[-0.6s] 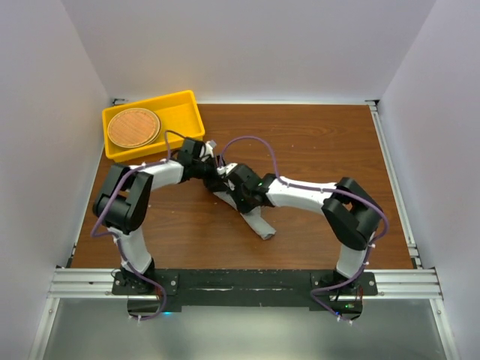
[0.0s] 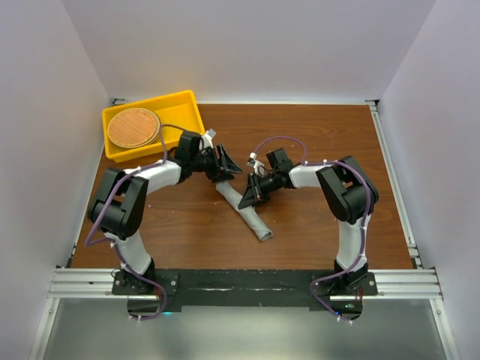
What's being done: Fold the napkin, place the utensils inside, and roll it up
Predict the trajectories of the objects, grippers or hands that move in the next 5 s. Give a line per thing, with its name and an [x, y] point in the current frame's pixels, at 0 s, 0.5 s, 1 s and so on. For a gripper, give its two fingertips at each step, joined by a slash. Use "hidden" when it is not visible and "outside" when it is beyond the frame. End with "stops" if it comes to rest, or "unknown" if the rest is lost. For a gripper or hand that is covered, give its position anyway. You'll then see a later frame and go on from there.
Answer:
rolled grey napkin: [244, 210] [248, 211] [251, 212] [251, 212] [250, 212] [245, 209] [240, 207] [235, 203] stops
robot's left gripper: [234, 177]/[241, 172] [240, 190]/[247, 185] [241, 190]/[247, 186] [241, 190]/[248, 185] [239, 190]/[246, 185] [238, 189]/[245, 183] [207, 161]/[218, 155] [217, 181]/[225, 177] [232, 179]/[234, 178] stops
robot's right gripper: [240, 208]/[241, 208] [245, 208]/[250, 209] [260, 218]/[269, 215] [251, 215]/[266, 203] [245, 214]/[257, 200] [247, 209]/[251, 204] [238, 207]/[242, 206] [229, 201]/[232, 203] [231, 201]/[234, 202] [223, 199]/[241, 194] [227, 210]/[245, 197]

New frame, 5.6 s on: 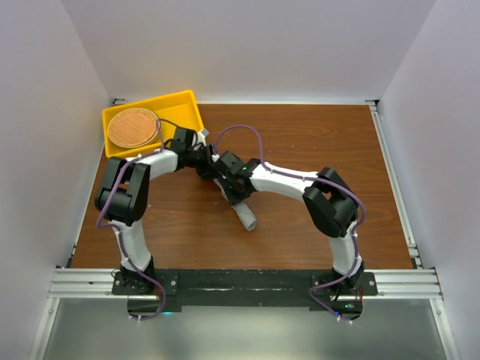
rolled grey napkin: [234, 199] [237, 195] [236, 196] [236, 196] [236, 196] [228, 198] [212, 201] [197, 204] [173, 203] stops
robot's left gripper: [222, 176]/[229, 171] [208, 160]/[215, 157] [219, 175]/[223, 173] [226, 187]/[237, 184] [229, 191]/[242, 189] [229, 194]/[243, 193] [229, 196]/[237, 195] [202, 196]/[206, 197] [167, 197]/[171, 198] [168, 192]/[177, 196] [172, 186]/[185, 191]
robot's right gripper: [233, 202]/[238, 200] [231, 198]/[239, 199] [223, 196]/[241, 199] [251, 190]/[275, 189] [275, 204]/[300, 200] [276, 204]/[301, 199] [276, 204]/[301, 198] [274, 203]/[299, 197] stops

